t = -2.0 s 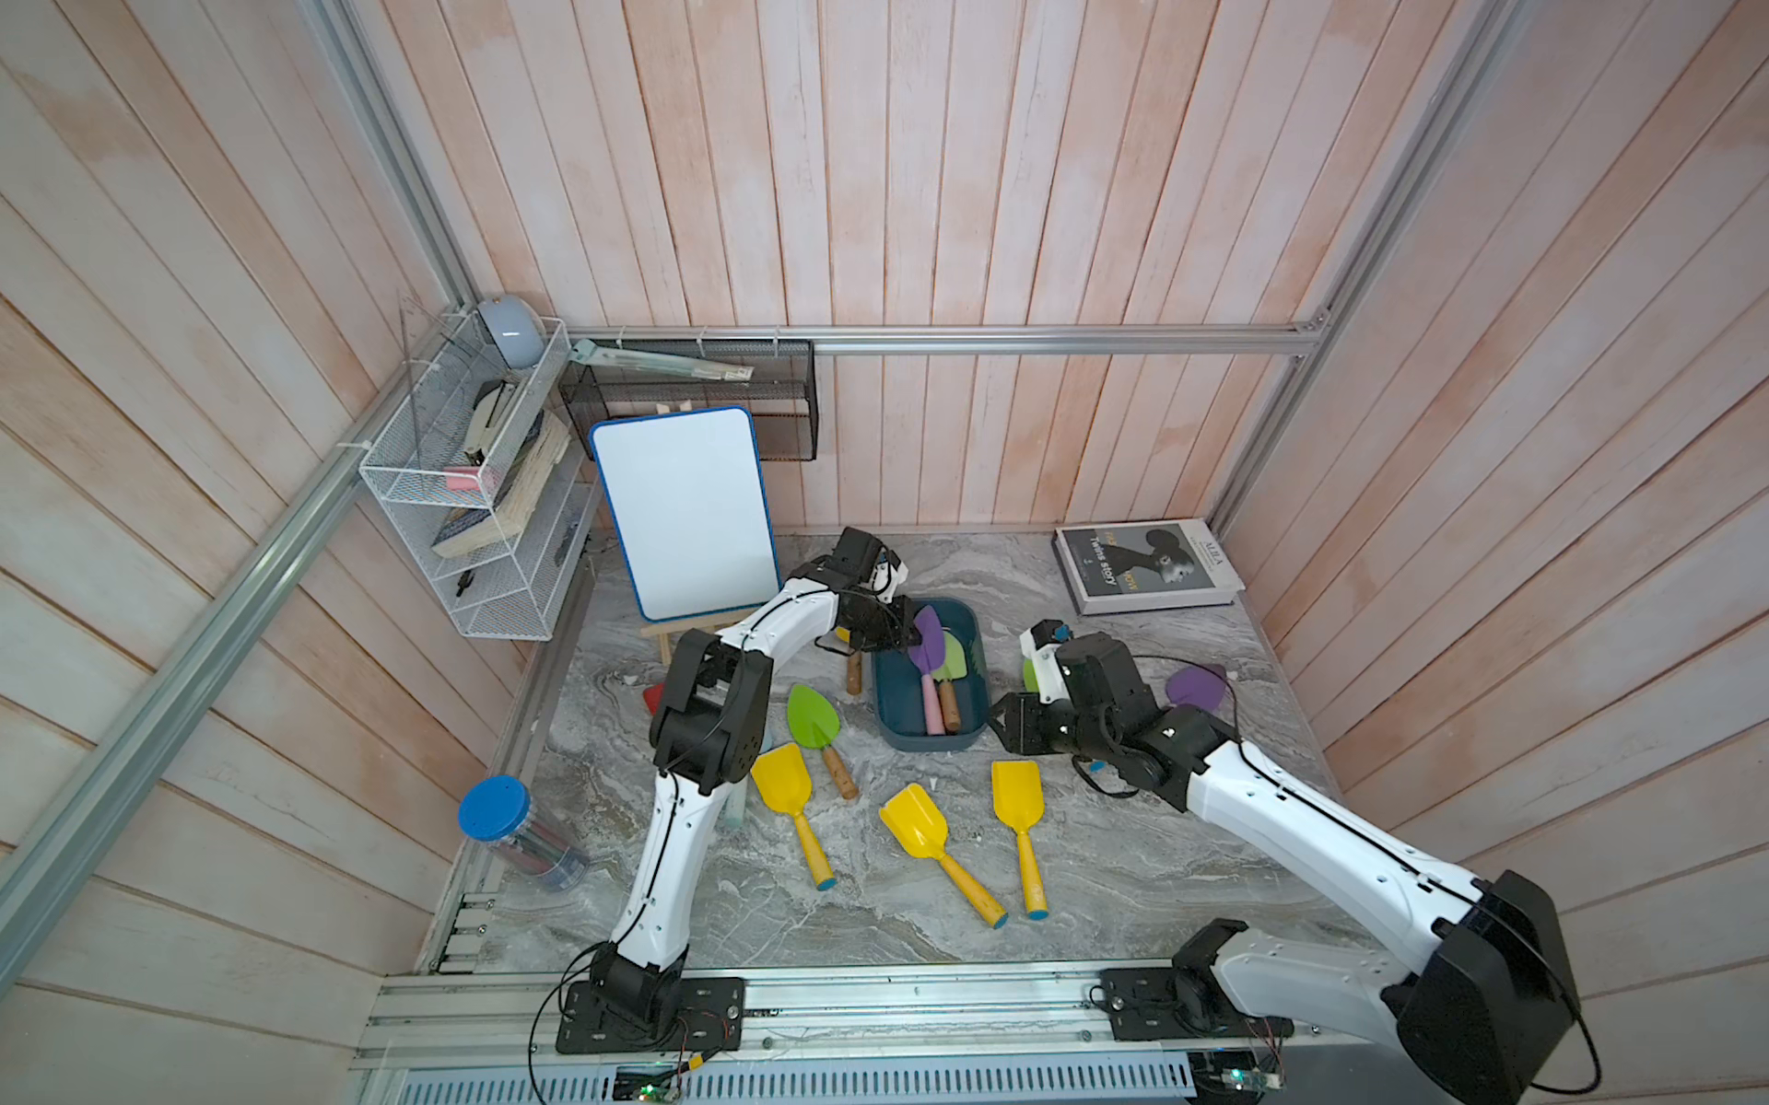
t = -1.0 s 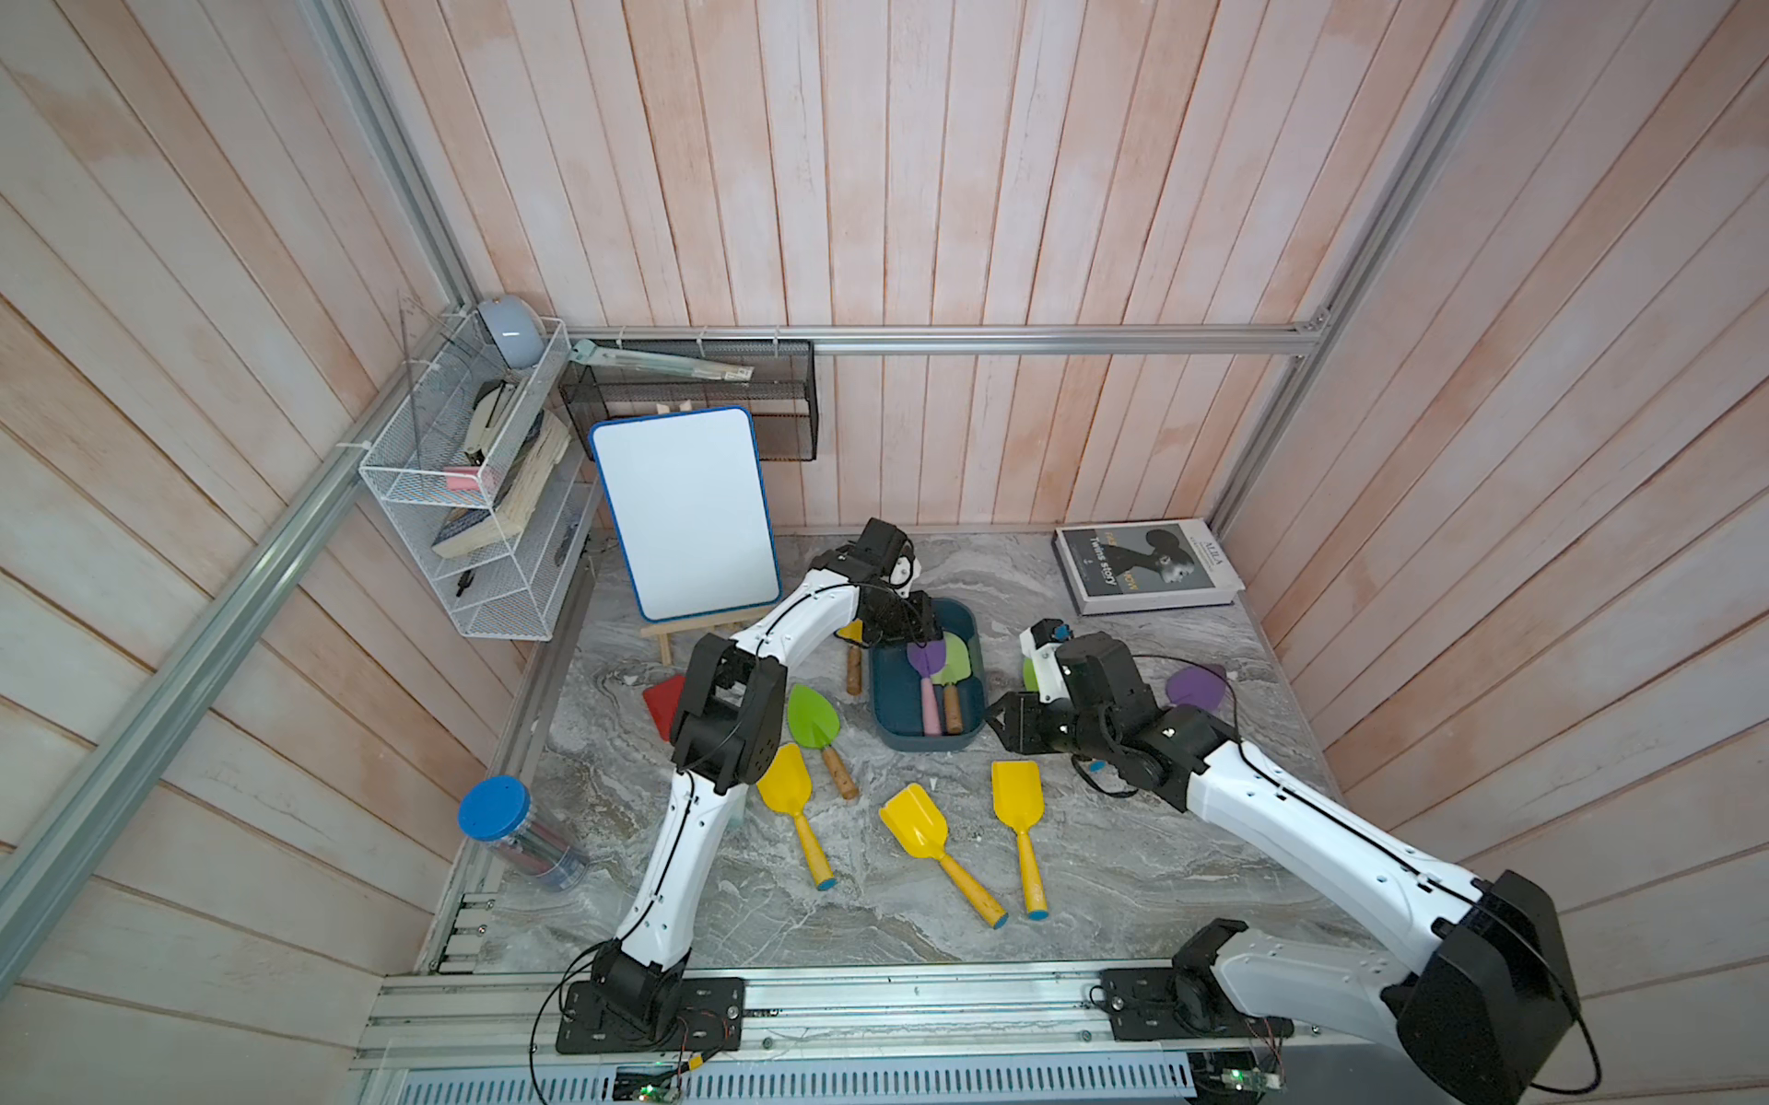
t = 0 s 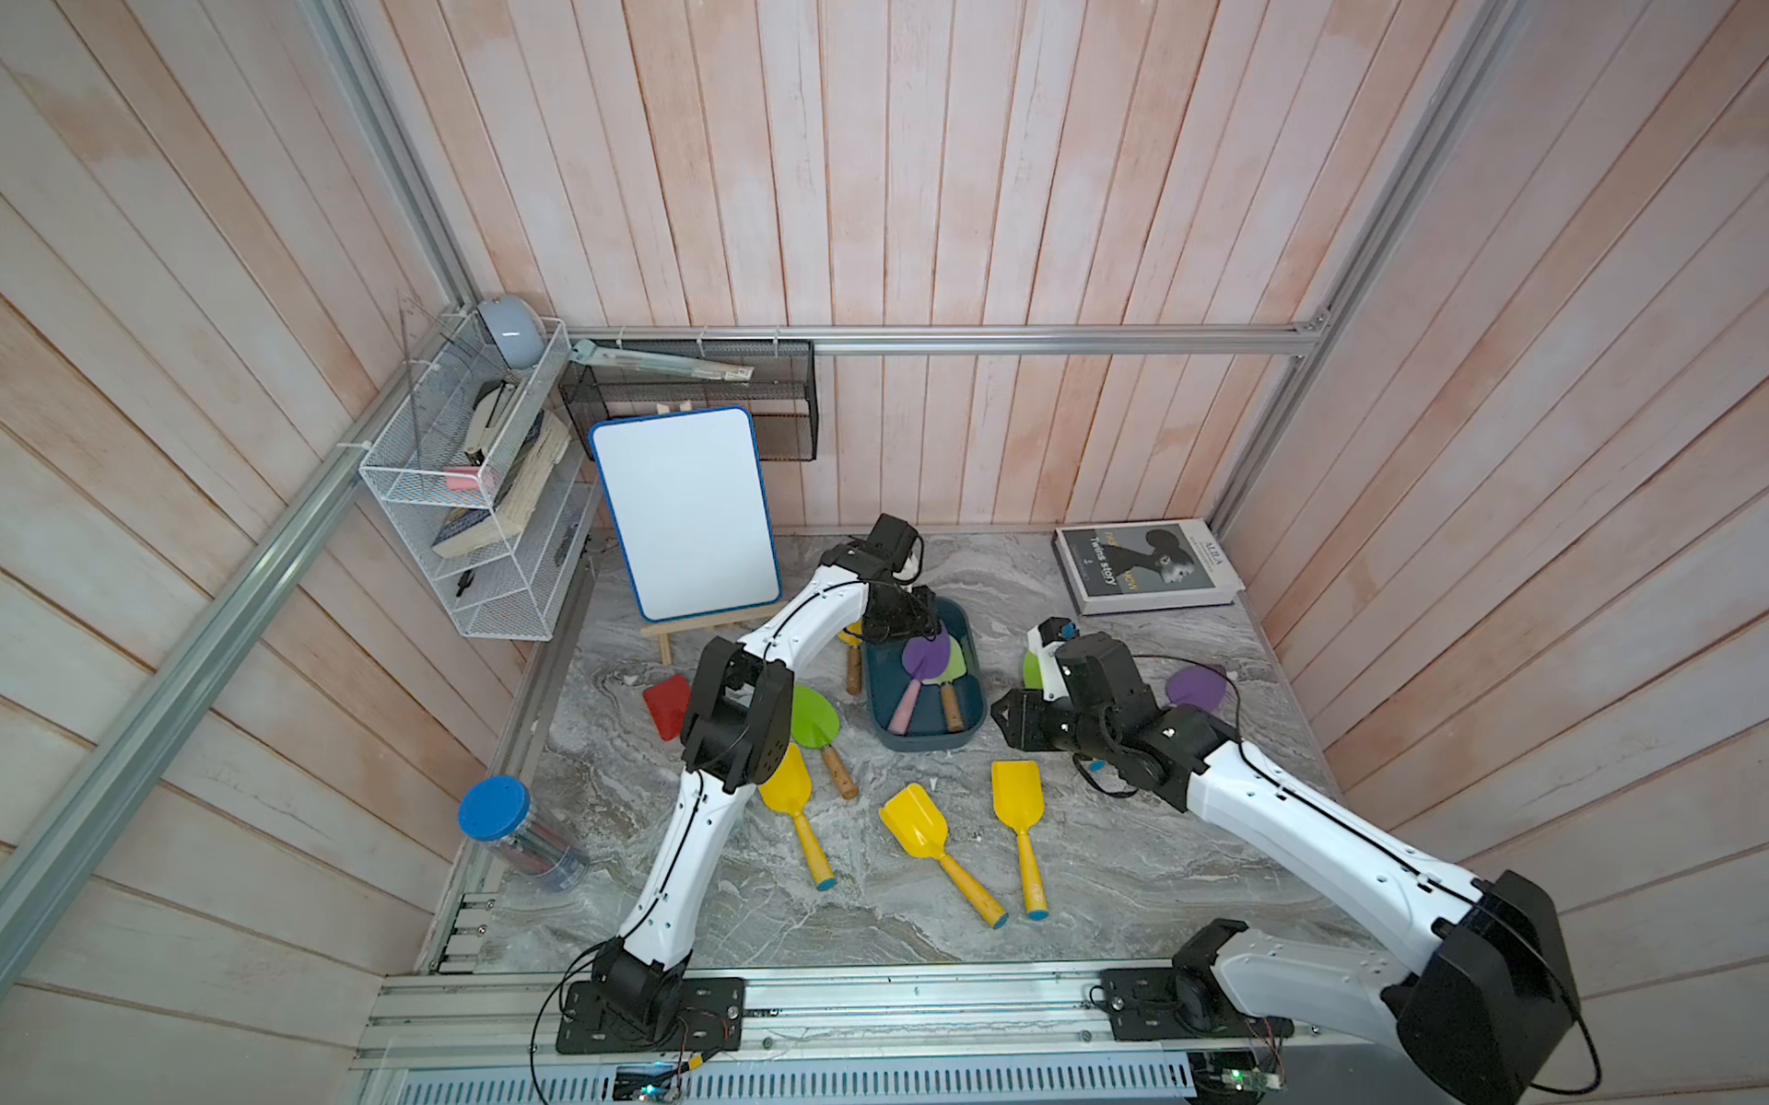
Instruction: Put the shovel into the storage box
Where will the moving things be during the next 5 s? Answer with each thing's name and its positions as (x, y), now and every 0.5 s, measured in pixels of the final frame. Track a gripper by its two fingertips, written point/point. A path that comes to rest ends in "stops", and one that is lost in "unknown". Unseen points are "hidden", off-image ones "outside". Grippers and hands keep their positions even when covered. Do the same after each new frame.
purple pointed shovel with pink handle: (1180, 699) (1180, 699) (1180, 699) (1178, 699) (1173, 697) (1158, 683) (1105, 660) (1006, 638) (990, 638) stops
robot's left gripper: (909, 635)/(940, 630) (909, 634)/(941, 628) (928, 576)/(965, 572) (928, 600)/(965, 597) (929, 601)/(965, 598) (933, 603)/(968, 599) (946, 627)/(977, 621) (958, 621)/(984, 614) (958, 627)/(984, 623) (947, 632)/(974, 629) (957, 633)/(966, 632)
robot's right gripper: (992, 710)/(1021, 710) (1076, 698)/(1106, 711) (1156, 733)/(1186, 759) (1143, 720)/(1174, 747) (1138, 717)/(1164, 739) (1139, 729)/(1153, 741) (1082, 693)/(1100, 698) (1012, 703)/(1029, 704) (996, 704)/(1012, 703) stops

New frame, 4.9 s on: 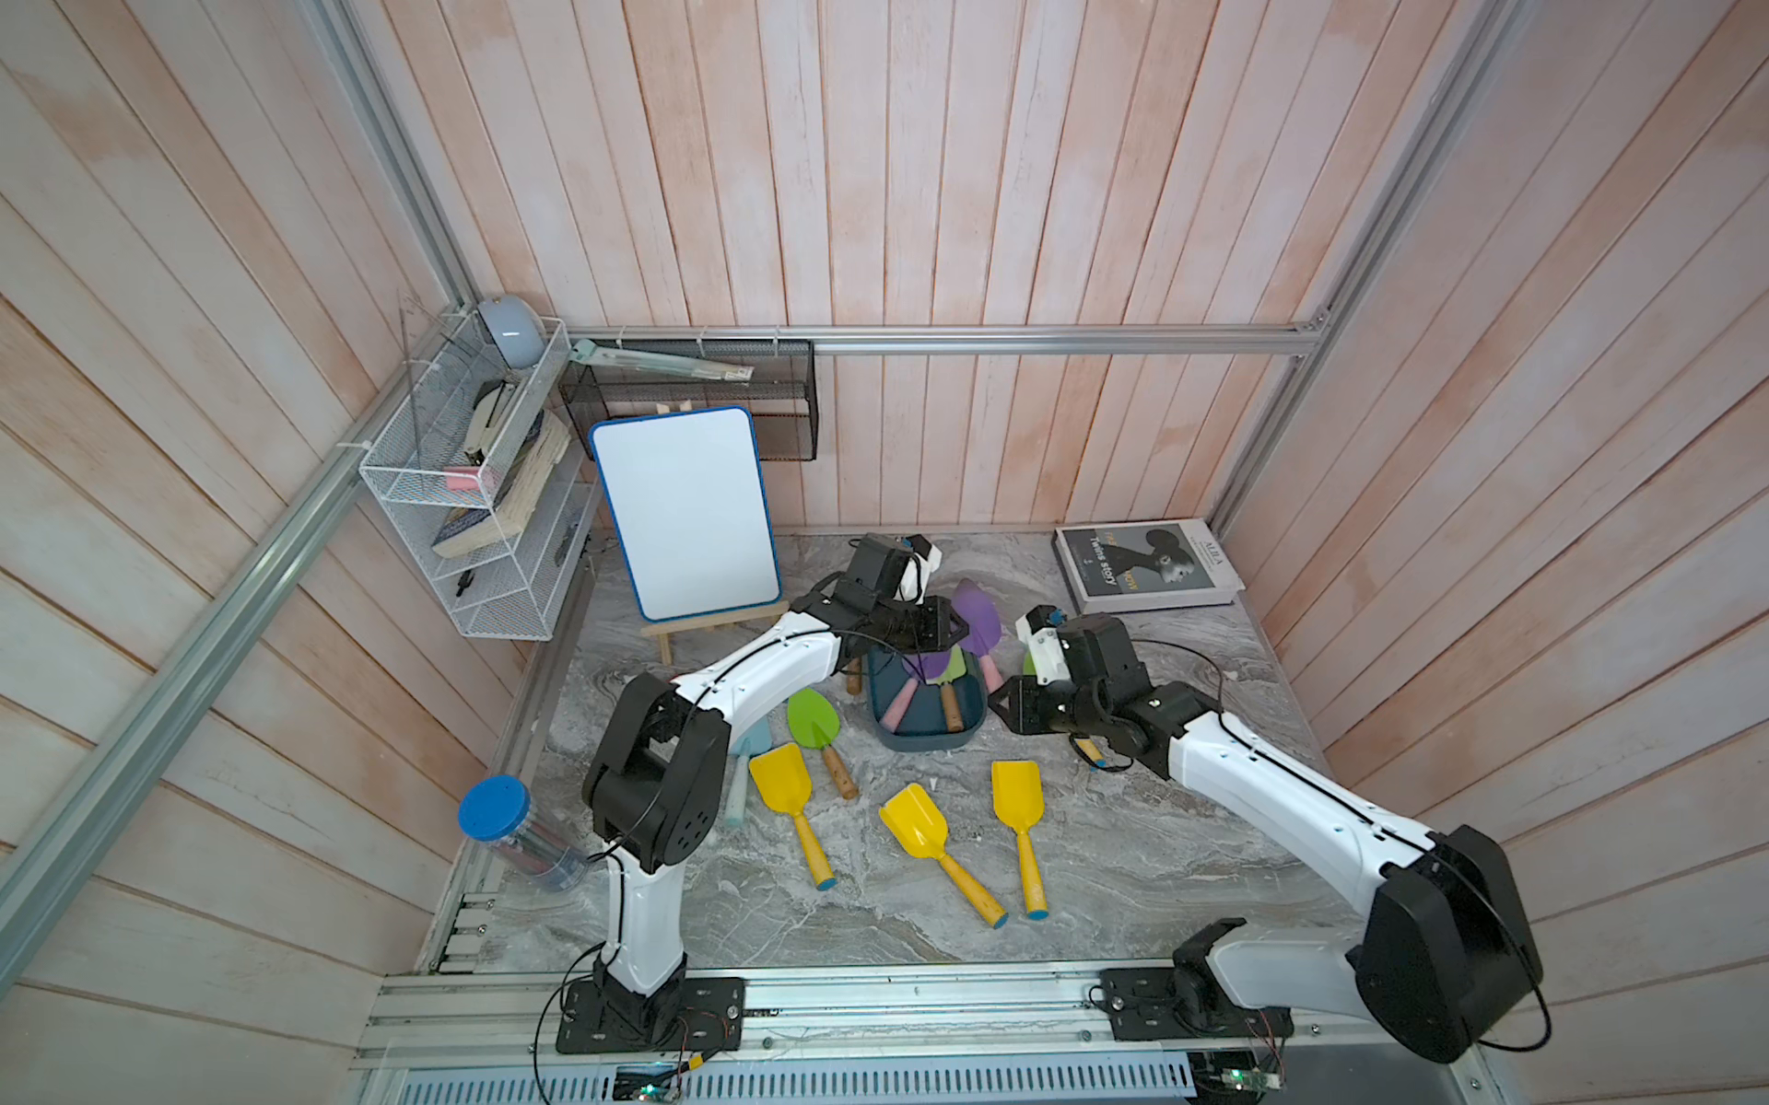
purple pointed shovel with pink handle: (981, 638) (979, 635) (954, 633) (938, 642) (932, 655) (933, 662) stops
robot's left gripper: (955, 632)/(968, 630) (966, 628)/(969, 628) (939, 618)/(940, 618) (918, 629)/(920, 629) (917, 636)/(919, 636) (918, 647)/(920, 647) (923, 651)/(924, 651) (918, 653)/(929, 652) (911, 655)/(933, 652) (902, 661)/(938, 656) (907, 651)/(949, 646)

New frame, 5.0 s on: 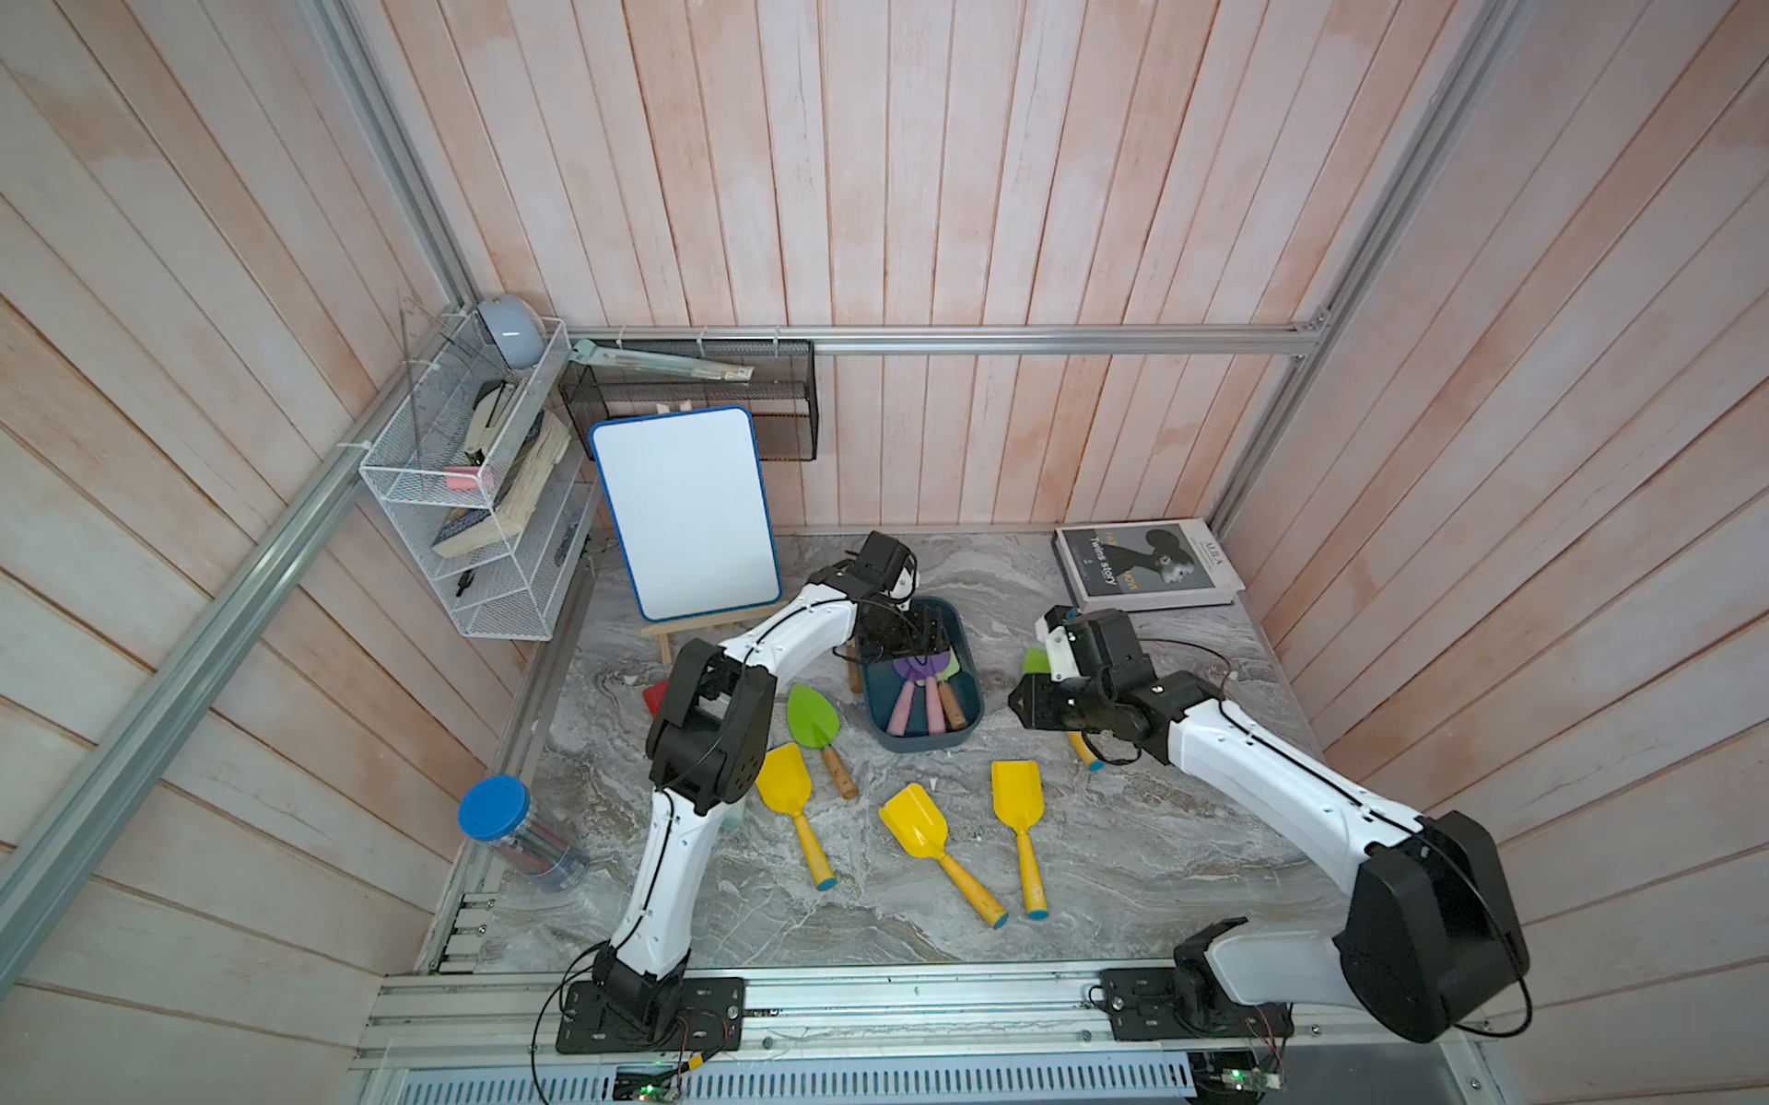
green shovel with yellow handle: (1059, 702) (1059, 702) (1060, 702) (1061, 702) (1061, 702) (1061, 702) (1062, 696) (1036, 653) (1008, 627) (991, 627) (977, 626)
robot's left gripper: (907, 651)/(949, 646) (914, 594)/(972, 590) (910, 580)/(967, 580) (912, 586)/(967, 585) (912, 588)/(967, 585) (912, 591)/(967, 587) (915, 597)/(969, 591) (927, 602)/(969, 596) (944, 618)/(979, 612) (943, 624)/(973, 619) (949, 617)/(964, 615)
robot's right gripper: (1010, 701)/(1032, 702) (1066, 713)/(1089, 718) (1065, 737)/(1089, 742) (1072, 741)/(1098, 744) (1075, 730)/(1101, 731) (1069, 738)/(1096, 737) (1065, 742)/(1082, 741) (1045, 701)/(1062, 700) (1001, 680)/(1016, 678) (984, 680)/(1000, 678) (981, 682)/(997, 680)

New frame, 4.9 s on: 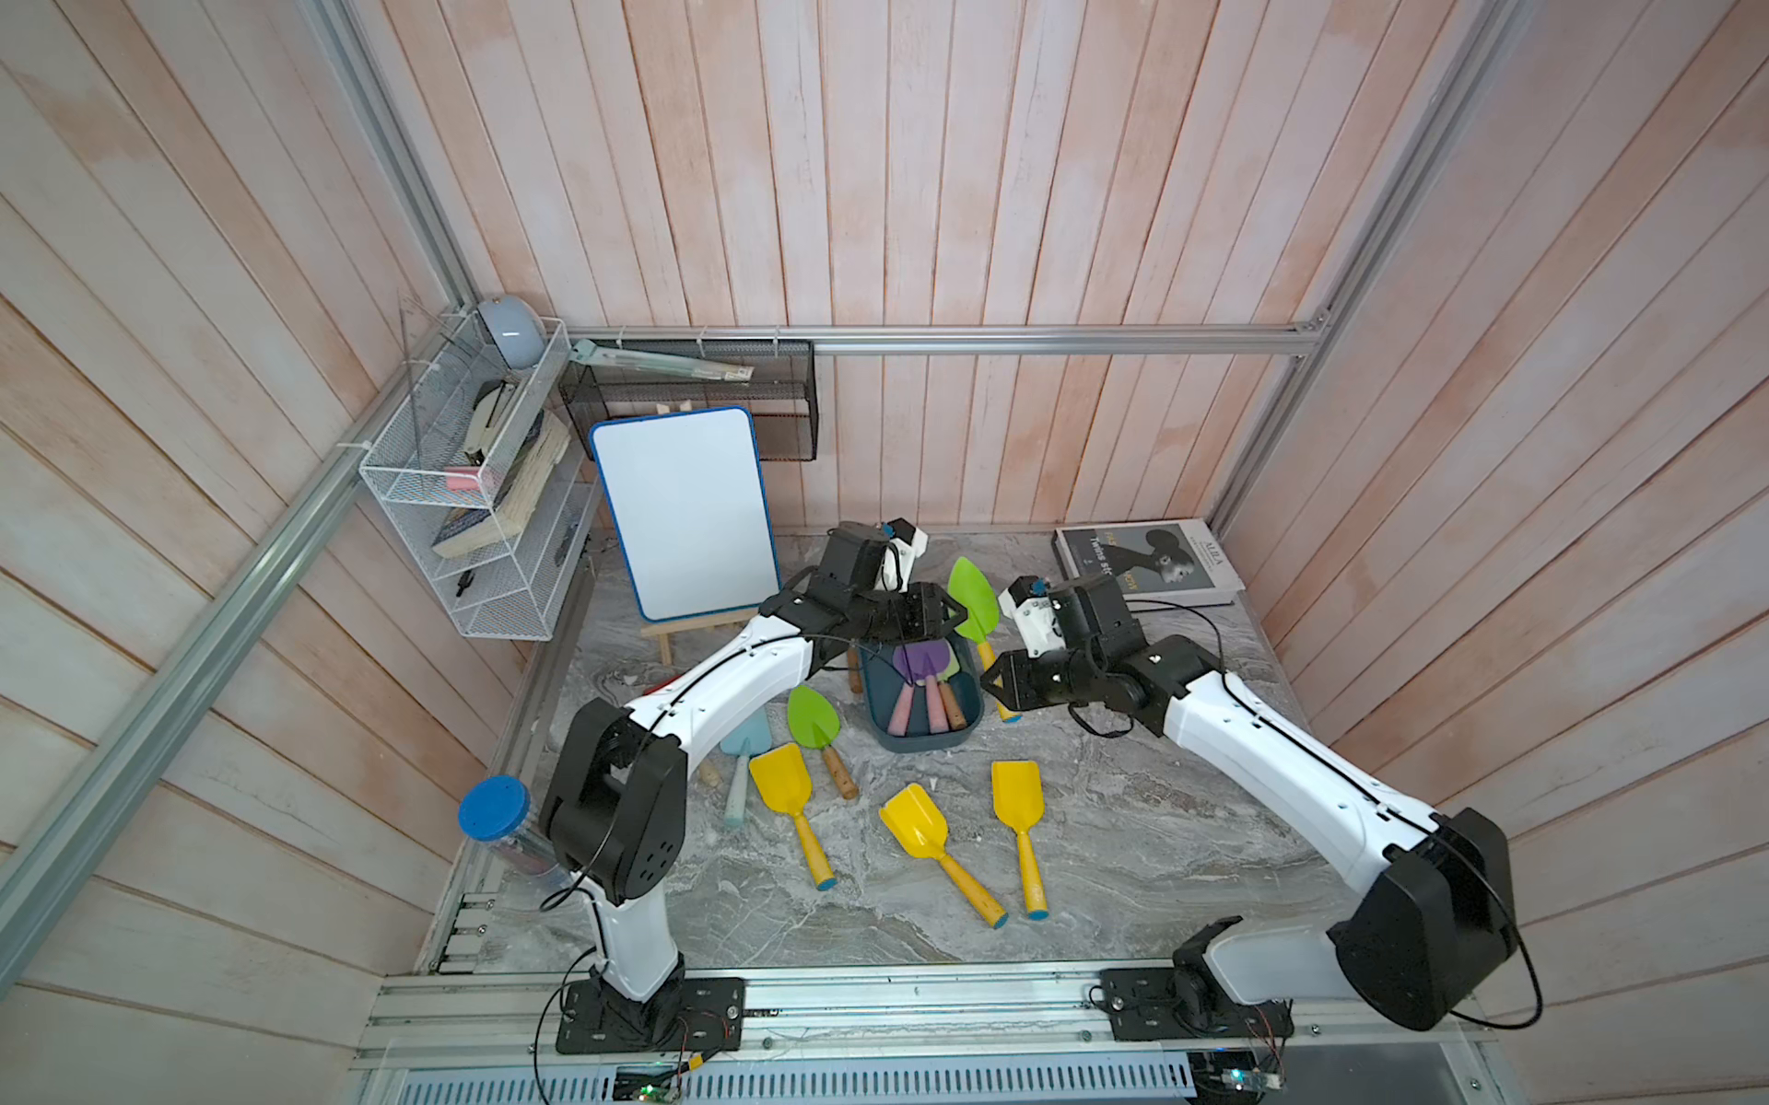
green shovel with yellow handle: (981, 627) (962, 621) (943, 615) (922, 627) (911, 632) (913, 642) (918, 655) (920, 659) stops
robot's left gripper: (946, 618)/(966, 615) (961, 615)/(962, 615) (932, 609)/(933, 609) (904, 610)/(905, 609) (894, 613)/(896, 613) (895, 629)/(896, 629) (903, 640)/(903, 640) (907, 649)/(908, 648) (907, 646)/(908, 646) (896, 653)/(915, 649) (889, 656)/(921, 650)

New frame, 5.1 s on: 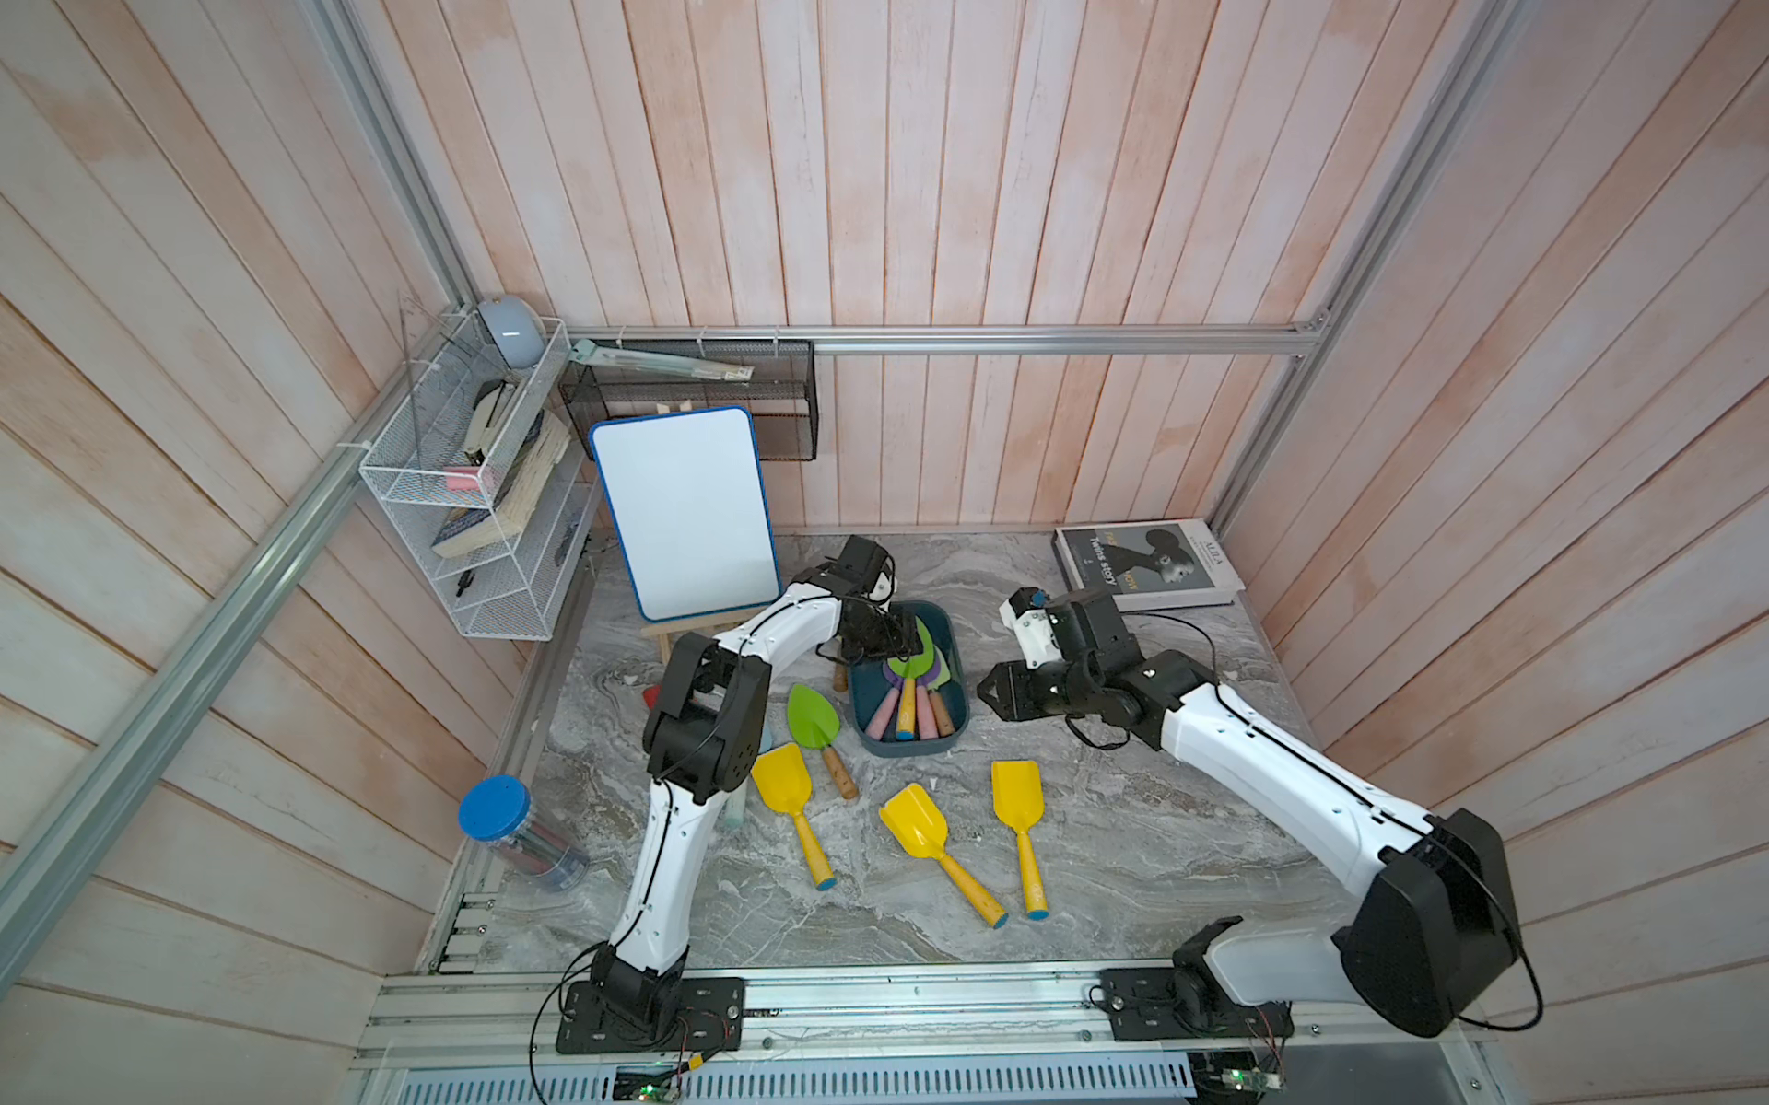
yellow scoop with blue tip: (1023, 826) (1023, 826) (1023, 826) (1023, 826) (1023, 826) (1023, 826) (1021, 817) (1013, 775) (1003, 756) (994, 736) (992, 732)
robot's left gripper: (890, 656)/(922, 650) (886, 645)/(924, 641) (884, 617)/(926, 612) (870, 640)/(915, 634) (894, 685)/(942, 683) (898, 711)/(947, 710) (901, 714)/(950, 713) (903, 722)/(953, 720) (921, 709)/(970, 707) (938, 714)/(969, 713) (954, 708)/(966, 708)
robot's right gripper: (977, 692)/(1002, 688) (978, 691)/(1002, 688) (988, 709)/(1013, 707) (1001, 756)/(1030, 755) (1013, 850)/(1049, 850) (1019, 878)/(1052, 880) (1021, 880)/(1041, 882) (1000, 819)/(1020, 821) (993, 790)/(1013, 790) stops

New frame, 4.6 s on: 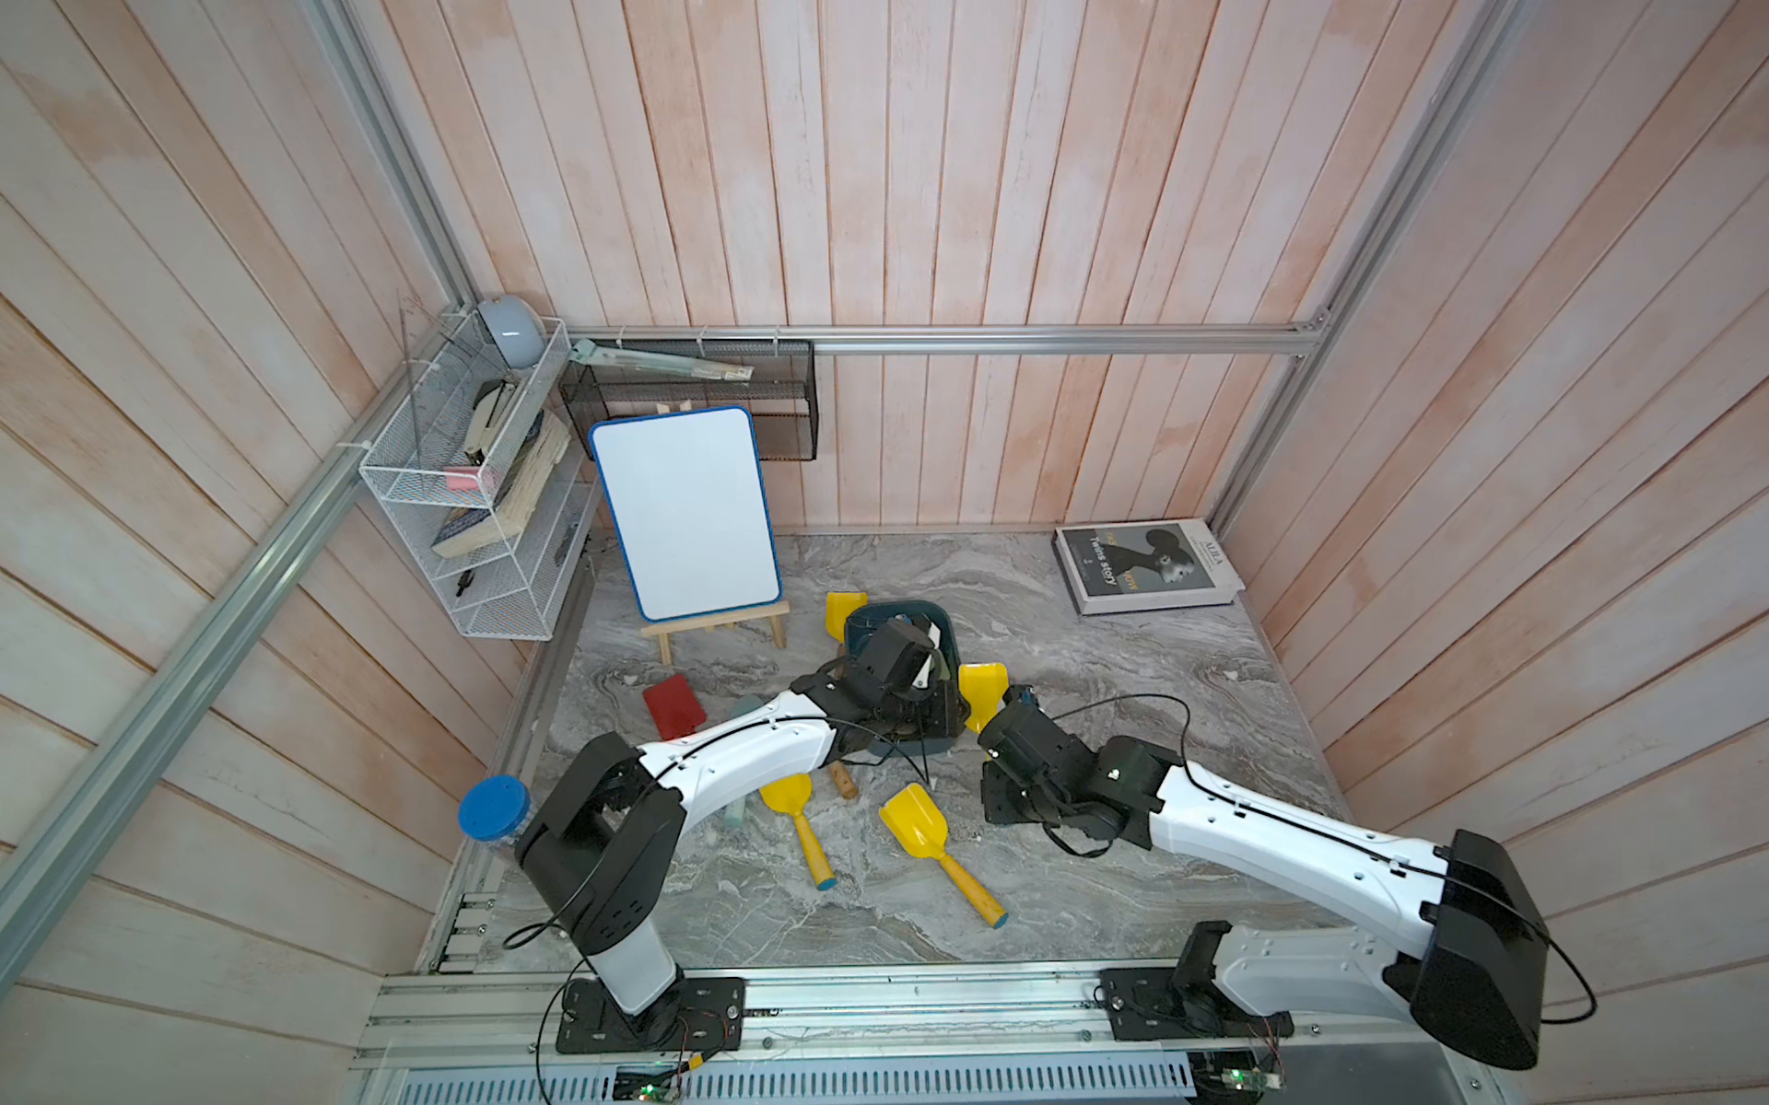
yellow scoop with blue tip: (992, 732) (992, 732) (992, 732) (951, 690) (891, 642) (872, 633) (878, 632) (894, 638) (892, 643) (886, 666) (884, 671)
robot's left gripper: (942, 712)/(969, 711) (960, 708)/(967, 708) (966, 704)/(968, 704) (930, 664)/(932, 664) (865, 614)/(867, 614) (850, 603)/(852, 603) (857, 601)/(859, 602) (873, 613)/(874, 613) (879, 610)/(881, 610) (870, 644)/(872, 645) (871, 652)/(872, 652)

